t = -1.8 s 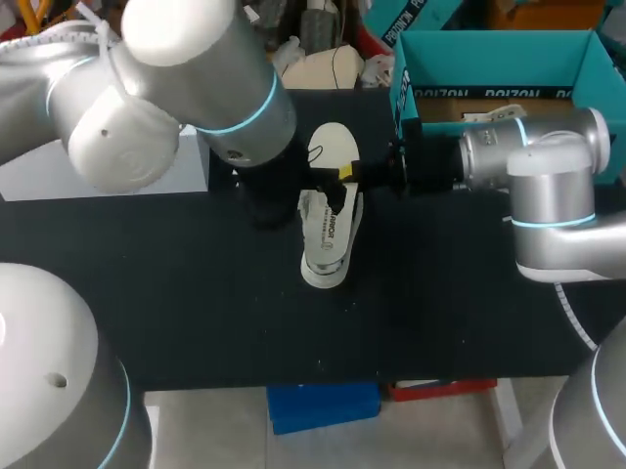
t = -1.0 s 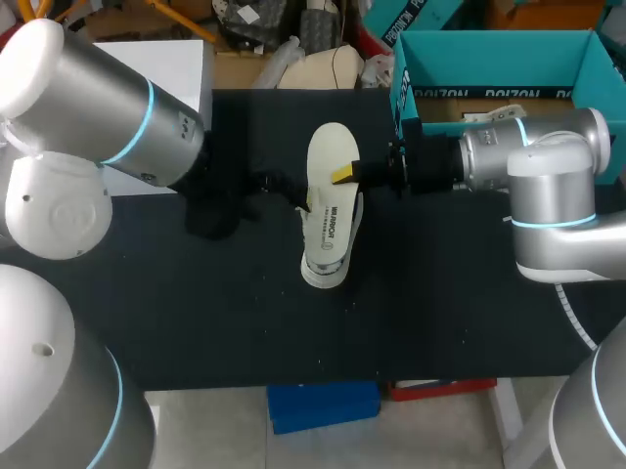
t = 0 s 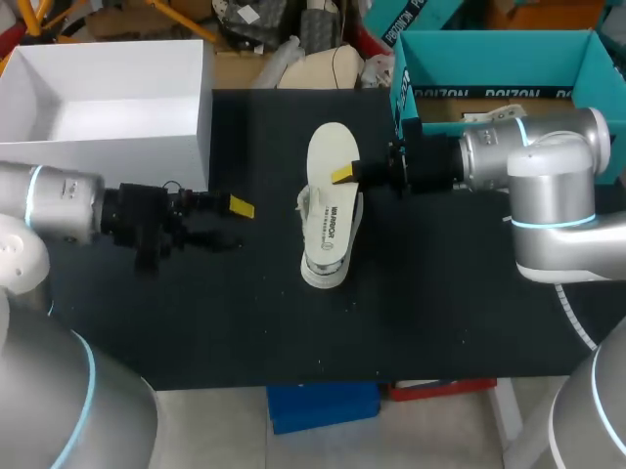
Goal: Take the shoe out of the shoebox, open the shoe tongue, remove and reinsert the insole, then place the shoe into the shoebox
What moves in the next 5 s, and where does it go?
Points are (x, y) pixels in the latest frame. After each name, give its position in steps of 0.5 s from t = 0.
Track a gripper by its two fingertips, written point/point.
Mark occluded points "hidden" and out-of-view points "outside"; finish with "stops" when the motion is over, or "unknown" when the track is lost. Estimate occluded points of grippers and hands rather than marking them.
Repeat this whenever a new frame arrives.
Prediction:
white insole: (331, 192) (331, 192) (331, 192) (331, 192) (331, 192) (331, 192) (327, 198) (300, 226) (284, 234) (287, 265) (293, 270)
robot's left gripper: (254, 215)/(245, 241) (247, 218)/(256, 242) (231, 211)/(239, 236) (262, 208)/(268, 227) (305, 206)/(307, 215) (333, 200)/(334, 204) (338, 205)/(338, 206) (304, 239)/(303, 241) (289, 237)/(288, 239) (293, 275)/(291, 277) (293, 281)/(290, 284)
robot's right gripper: (331, 180)/(331, 181) (331, 180)/(331, 181) (331, 180)/(331, 181) (331, 180)/(331, 181) (331, 180)/(331, 181) (331, 179)/(331, 181) (333, 175)/(334, 180) (355, 187)/(373, 205) (359, 190)/(386, 207) (366, 234)/(404, 239) (376, 244)/(420, 247)

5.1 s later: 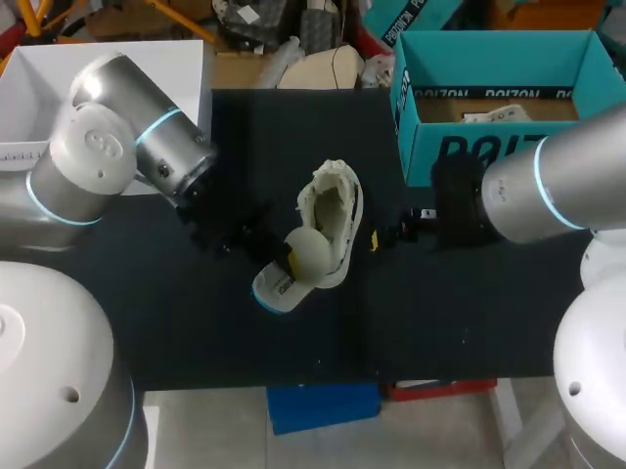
white insole: (294, 270) (307, 258) (319, 246) (324, 242) (326, 240) (328, 235) (331, 228) stops
robot's left gripper: (296, 278)/(294, 280) (319, 262)/(317, 263) (327, 244)/(325, 246) (342, 227)/(327, 239) (325, 244)/(312, 254) (319, 245)/(317, 247) (324, 239)/(323, 241) (333, 241)/(331, 242) (340, 256)/(337, 257) (356, 239)/(324, 249) (330, 249)/(323, 250)

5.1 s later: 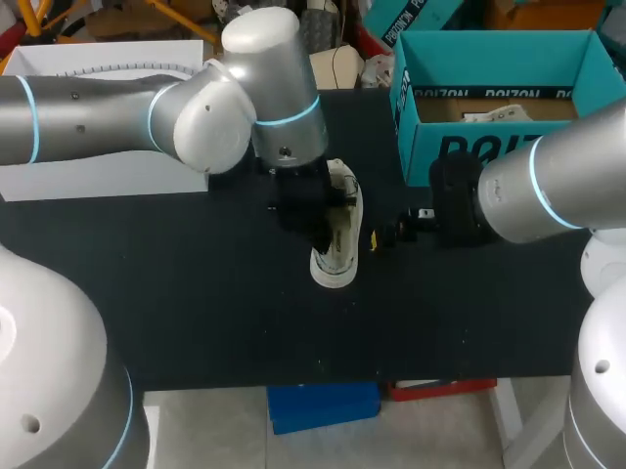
robot's left gripper: (328, 252)/(327, 252) (335, 259)/(335, 259) (334, 209)/(334, 209) (321, 144)/(321, 144) (346, 181)/(346, 181) (336, 214)/(336, 214) (329, 192)/(329, 192) (286, 188)/(275, 195) (288, 176)/(247, 206) (271, 172)/(245, 211) (268, 173)/(246, 214)

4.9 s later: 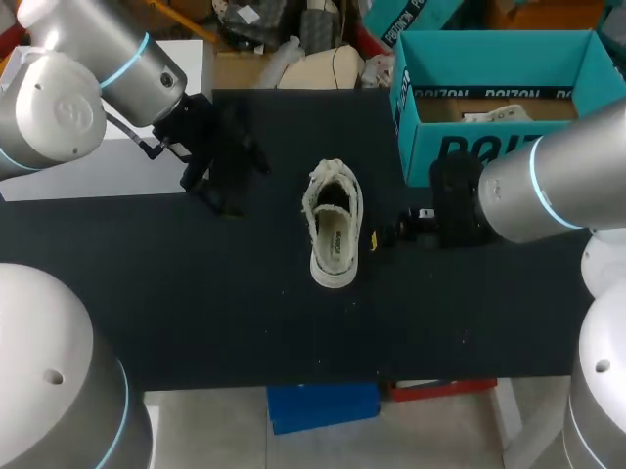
robot's left gripper: (268, 173)/(246, 214) (268, 173)/(246, 214) (268, 173)/(246, 214) (256, 155)/(247, 195) (212, 167)/(205, 209) (196, 164)/(190, 208) stops
robot's right gripper: (375, 243)/(421, 246) (375, 243)/(421, 246) (375, 243)/(421, 246) (375, 243)/(421, 246) (375, 243)/(421, 246) (375, 243)/(421, 246) (372, 240)/(420, 240) (340, 220)/(392, 217) (333, 205)/(382, 202) (337, 198)/(369, 196) (344, 205)/(365, 204)

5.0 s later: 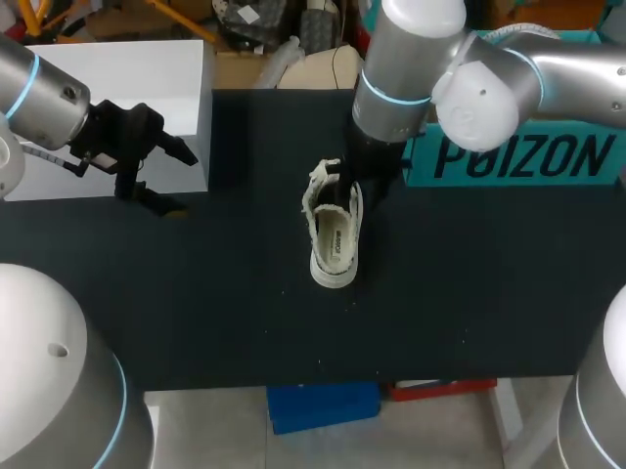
black and white canvas shoe: (334, 224) (334, 224) (332, 221) (331, 217) (373, 187) (410, 144) (437, 120) (484, 77) (506, 50) (507, 43) (507, 40)
white insole: (335, 230) (335, 230) (333, 227) (332, 224) (375, 194) (414, 152) (441, 129) hidden hidden hidden hidden
robot's right gripper: (344, 205)/(365, 204) (347, 218)/(367, 217) (349, 225)/(364, 224) (351, 216)/(352, 216) (400, 172)/(401, 171) (419, 129)/(420, 128) (434, 110)/(434, 109) (485, 54)/(485, 53) (503, 29)/(503, 28) (509, 27)/(509, 26) (506, 23)/(505, 23)

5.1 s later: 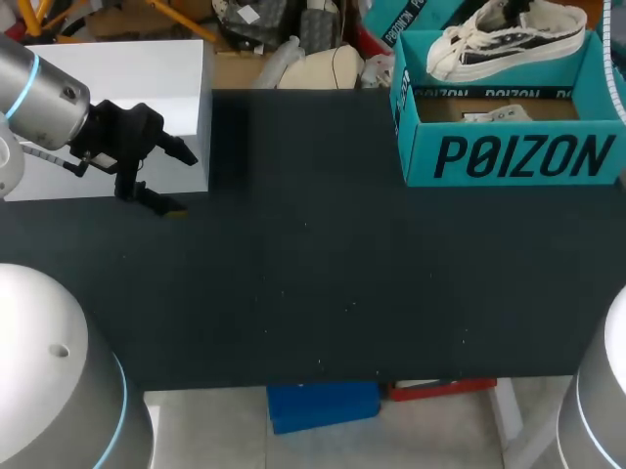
black and white canvas shoe: (507, 40) (498, 38) (497, 46) (498, 67) (492, 83) (488, 92) stops
robot's right gripper: (506, 23)/(505, 23) (499, 24)/(499, 23) (498, 33)/(498, 32) (497, 56)/(497, 55) (490, 72)/(490, 71) (484, 83)/(484, 82) (483, 88)/(483, 86) (493, 72)/(492, 69) (492, 73)/(491, 65) (492, 78)/(492, 70) (492, 83)/(492, 74)

